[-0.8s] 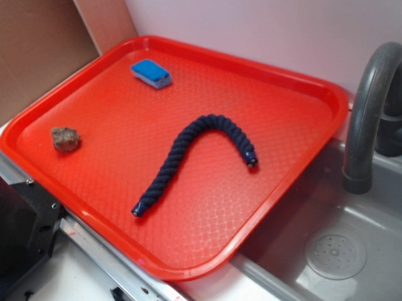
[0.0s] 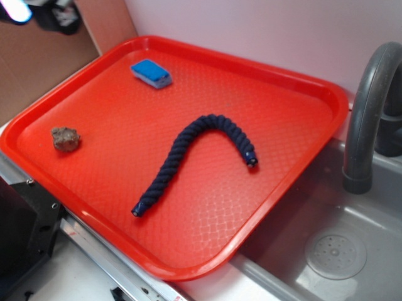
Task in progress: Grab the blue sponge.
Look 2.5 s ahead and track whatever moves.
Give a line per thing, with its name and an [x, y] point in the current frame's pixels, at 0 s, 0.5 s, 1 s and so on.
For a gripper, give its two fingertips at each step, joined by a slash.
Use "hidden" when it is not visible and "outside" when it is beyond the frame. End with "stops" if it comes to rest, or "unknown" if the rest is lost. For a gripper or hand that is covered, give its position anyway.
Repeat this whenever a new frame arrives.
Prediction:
black robot gripper: [26, 22]/[48, 28] [64, 41]/[90, 43] [101, 60]/[133, 58] [123, 70]/[155, 65] [136, 80]/[165, 74] [144, 81]/[165, 77]

